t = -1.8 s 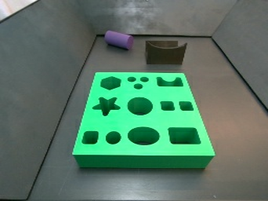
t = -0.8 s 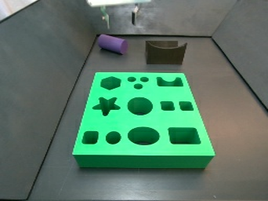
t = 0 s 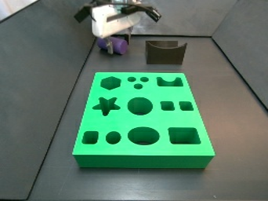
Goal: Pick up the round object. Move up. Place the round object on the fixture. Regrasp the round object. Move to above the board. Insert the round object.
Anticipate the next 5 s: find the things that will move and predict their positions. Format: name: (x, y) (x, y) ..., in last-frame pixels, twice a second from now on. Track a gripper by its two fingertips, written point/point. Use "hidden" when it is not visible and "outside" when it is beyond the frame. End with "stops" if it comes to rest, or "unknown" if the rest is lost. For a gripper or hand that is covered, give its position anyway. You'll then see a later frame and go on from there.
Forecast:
purple cylinder: (113, 44) (113, 44) (113, 44) (113, 42) (113, 32) (112, 20) (111, 4) hidden hidden hidden (166, 0)
gripper: (127, 46)/(113, 53) (123, 51)/(117, 54) (123, 51)/(117, 54) (123, 50)/(118, 54) (123, 38)/(117, 42) (124, 27)/(117, 31) (123, 9)/(116, 12) outside outside outside outside/(155, 1)

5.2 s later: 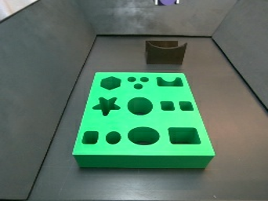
purple cylinder: (166, 0) (166, 1) (166, 11) (165, 31) (165, 40) stops
gripper: (173, 4)/(160, 5) (177, 5)/(164, 6) (176, 13)/(163, 13) (174, 37)/(162, 36) (174, 46)/(163, 45) (181, 46)/(156, 45) (185, 29)/(158, 28) (190, 11)/(160, 9) (193, 2)/outside (192, 2)/outside (190, 2)/outside

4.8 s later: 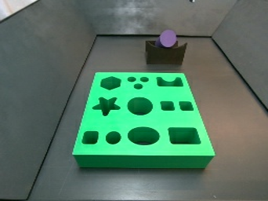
purple cylinder: (165, 42) (165, 42) (165, 42) (165, 42) (165, 42) (165, 42) (165, 42) (165, 42) (169, 32) (173, 20) (174, 10)
gripper: (191, 2)/outside outside outside outside (184, 2)/(156, 1) (179, 24)/(153, 23) (176, 39)/(152, 39) (176, 45)/(152, 45) (171, 43)/(160, 43) (179, 27)/(168, 26) (185, 6)/(173, 5)

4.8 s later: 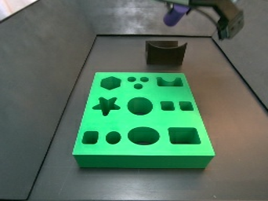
purple cylinder: (176, 12) (172, 7) (167, 3) (160, 0) hidden (137, 0) (134, 12) (133, 40) (134, 57) (136, 72) (138, 82)
gripper: (184, 14)/(171, 14) outside outside outside outside outside outside (146, 36)/(123, 36) (145, 58)/(122, 58) (149, 68)/(127, 68) (148, 79)/(128, 79)

